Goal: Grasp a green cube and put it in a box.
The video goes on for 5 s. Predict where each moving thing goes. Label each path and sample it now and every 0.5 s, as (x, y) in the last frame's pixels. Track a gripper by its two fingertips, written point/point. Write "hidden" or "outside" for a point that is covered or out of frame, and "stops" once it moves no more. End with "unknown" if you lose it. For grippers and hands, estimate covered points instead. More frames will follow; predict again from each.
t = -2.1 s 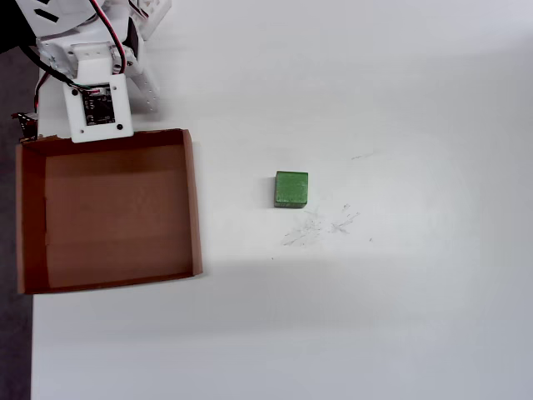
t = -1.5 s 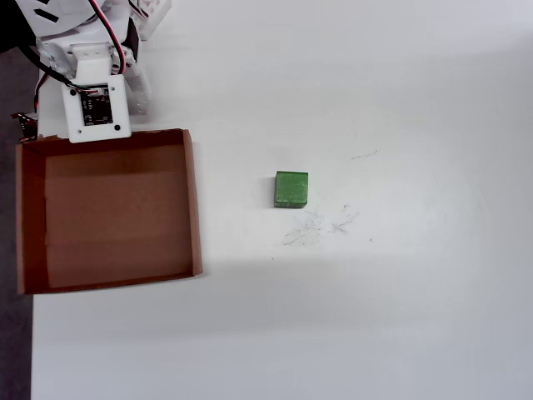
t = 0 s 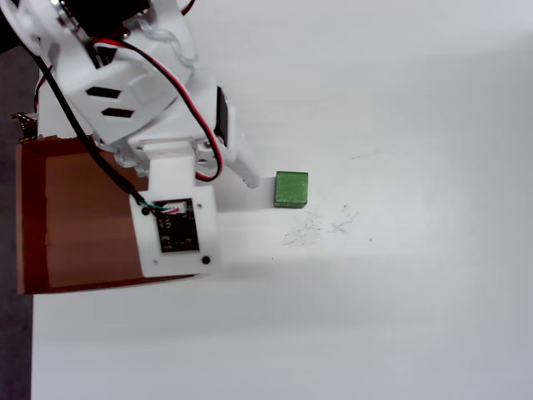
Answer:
green cube: (291, 190) (291, 190) (291, 190) hidden hidden hidden (280, 195) (205, 201) (127, 205) (134, 204) (134, 202)
white robot gripper: (194, 188)/(254, 185) (245, 191)/(301, 190) (269, 191)/(318, 190) (273, 191)/(316, 189) (274, 191)/(311, 189) (270, 191)/(306, 190) (263, 192)/(300, 191) (187, 196)/(228, 194) (109, 201)/(150, 199) (119, 203)/(157, 202) (109, 195)/(149, 192)

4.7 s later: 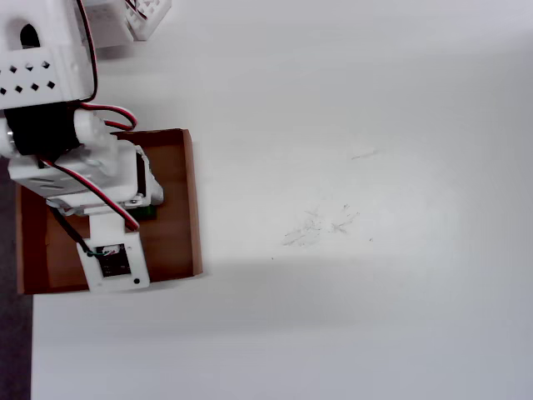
white robot gripper: (120, 202)/(157, 200) (102, 190)/(143, 187) (83, 179)/(128, 175) (80, 127)/(115, 124) (100, 104)/(123, 99) (117, 104)/(132, 99) (119, 108)/(138, 104) (122, 111)/(143, 108) (124, 114)/(147, 112) stops

